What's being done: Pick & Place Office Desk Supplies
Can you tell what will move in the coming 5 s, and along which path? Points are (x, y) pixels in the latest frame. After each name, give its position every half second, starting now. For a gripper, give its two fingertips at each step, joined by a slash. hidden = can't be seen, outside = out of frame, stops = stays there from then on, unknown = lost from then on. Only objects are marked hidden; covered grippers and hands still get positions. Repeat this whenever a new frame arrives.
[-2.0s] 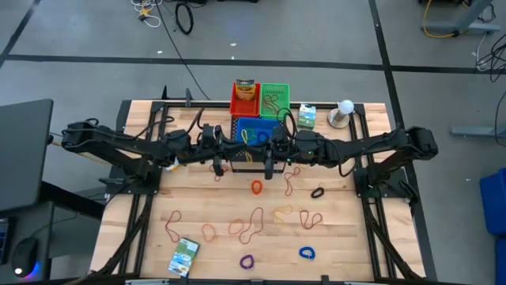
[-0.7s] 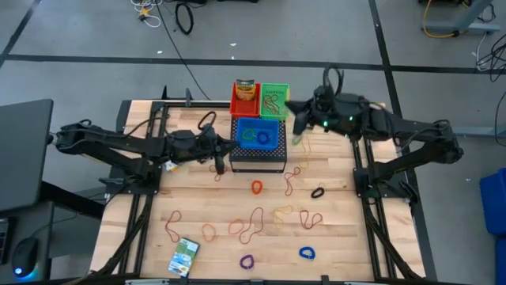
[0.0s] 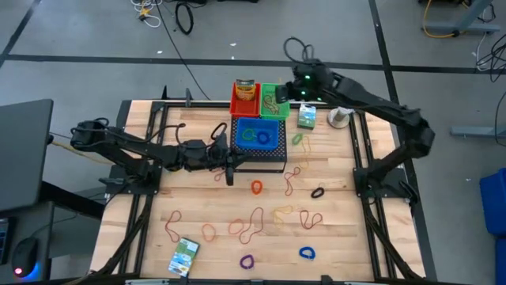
yellow rubber band: (270, 102) (270, 104) (271, 104) (274, 112) (274, 116) (271, 104) (269, 100) hidden hidden (272, 103) (272, 103)
robot's left gripper: (253, 154)/(253, 154) (251, 152)/(251, 152) (234, 146)/(234, 146) (228, 139)/(228, 139) (228, 139)/(228, 140) (228, 139)/(228, 140) (228, 140)/(228, 140) (228, 140)/(228, 140) (228, 139)/(228, 139) (227, 138)/(227, 139) (227, 143)/(228, 144)
robot's right gripper: (280, 89)/(280, 89) (274, 102)/(274, 102) (271, 101)/(277, 100) (276, 104)/(280, 101) (277, 93)/(278, 93) (275, 101)/(276, 101) (271, 99)/(278, 92) (272, 95)/(279, 81) (269, 95)/(277, 81) (288, 119)/(288, 118) (303, 165)/(304, 164)

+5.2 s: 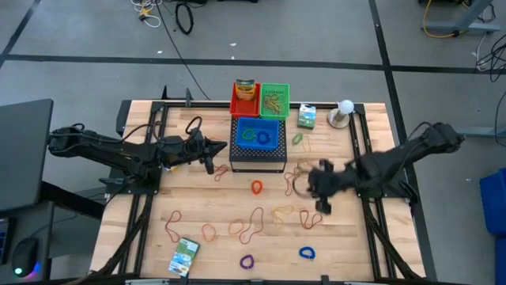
robot's left gripper: (227, 143)/(227, 144) (227, 145)/(227, 145) (227, 146)/(227, 146) (226, 148)/(226, 148) (226, 147)/(226, 147) (225, 146)/(226, 146) (226, 150)/(227, 150) (226, 155)/(226, 155) (226, 156)/(227, 156) (225, 154)/(225, 155) (224, 152)/(224, 153)
robot's right gripper: (307, 192)/(307, 191) (315, 238)/(315, 231) (324, 219)/(322, 207) (319, 201)/(317, 191) (318, 197)/(317, 192) (317, 194)/(317, 194) (310, 195)/(310, 195) (316, 192)/(316, 186) (316, 192)/(315, 189) (313, 193)/(313, 193) (308, 192)/(308, 191)

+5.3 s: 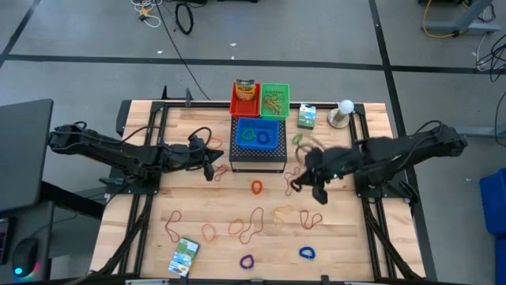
black hair tie: (296, 186) (268, 132) (260, 136) (252, 139) stops
robot's left gripper: (224, 152)/(224, 153) (224, 152)/(224, 152) (224, 152)/(224, 152) (224, 152)/(225, 152) (228, 161)/(228, 162) (231, 156)/(231, 156) (225, 141)/(225, 142) (210, 153)/(210, 153) (206, 161)/(206, 161) (210, 164)/(211, 165) (217, 186)/(217, 187)
robot's right gripper: (296, 182)/(296, 182) (270, 128)/(270, 128) (255, 132)/(255, 131) (254, 135)/(256, 130) (261, 123)/(262, 120) (270, 130)/(270, 130) (292, 141)/(292, 140) (303, 141)/(303, 141) (303, 140)/(304, 140) (305, 137)/(305, 137) (296, 155)/(296, 155)

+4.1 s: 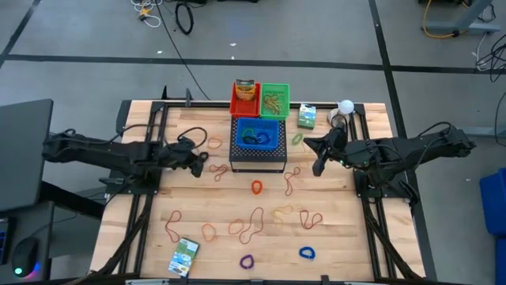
long red rubber band: (252, 226) (252, 226) (252, 226) (252, 226) (252, 226) (252, 226) (252, 226) (254, 205) (255, 185) hidden hidden
robot's left gripper: (205, 159)/(205, 160) (212, 167)/(213, 169) (220, 190)/(220, 190) stops
robot's right gripper: (304, 140)/(304, 139) (304, 140)/(304, 139) (291, 165)/(291, 164) (274, 204)/(274, 203) (257, 212)/(259, 206) (259, 210)/(260, 207) (259, 207)/(259, 206) (269, 194)/(269, 194) (258, 201)/(258, 201) (253, 215)/(253, 215) (253, 222)/(256, 216)

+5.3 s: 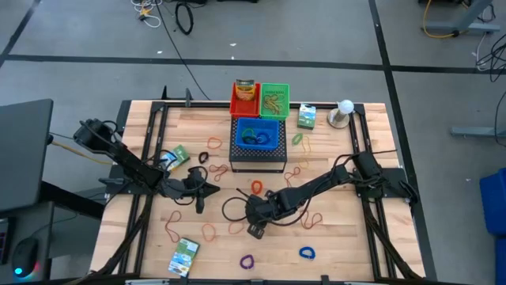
long red rubber band: hidden hidden (255, 188) (259, 169) (265, 125) (269, 103) (270, 102) stops
robot's left gripper: (220, 189)/(220, 189) (220, 189)/(220, 189) (221, 186)/(221, 186) (222, 185)/(222, 185) (223, 180)/(223, 181) (223, 167)/(223, 168) (223, 162)/(223, 162) (223, 153)/(223, 153) (227, 156)/(227, 156) (227, 153)/(227, 153) (228, 159)/(228, 159)
robot's right gripper: (254, 222)/(256, 217) (255, 217)/(255, 217) (251, 202)/(251, 202) (256, 165)/(256, 165) (269, 104)/(269, 104) (272, 89)/(272, 89) (274, 96)/(278, 94) (269, 94)/(277, 83) (270, 99)/(279, 91) (266, 141)/(266, 140) (267, 163)/(267, 163)

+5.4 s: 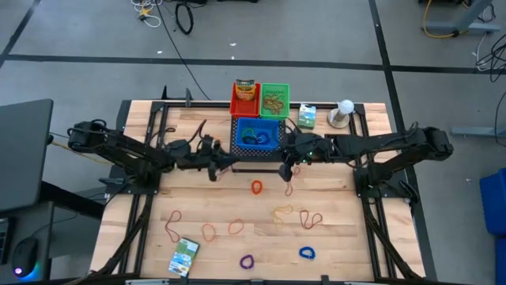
robot's left gripper: (241, 157)/(241, 158) (256, 158)/(256, 159) (235, 188)/(235, 188) (215, 213)/(215, 213) (210, 219)/(211, 221) (215, 215)/(216, 218) (217, 211)/(220, 217) (214, 219)/(216, 226) (216, 221)/(216, 223) (226, 214)/(226, 214) (227, 199)/(227, 200)
robot's right gripper: (271, 155)/(271, 155) (272, 156)/(272, 156) (274, 160)/(274, 160) (284, 176)/(284, 176) (294, 203)/(294, 203) (291, 201)/(291, 201) (283, 204)/(283, 204) (282, 196)/(282, 196) (280, 195)/(280, 195) (282, 196)/(282, 196) (290, 209)/(290, 209)

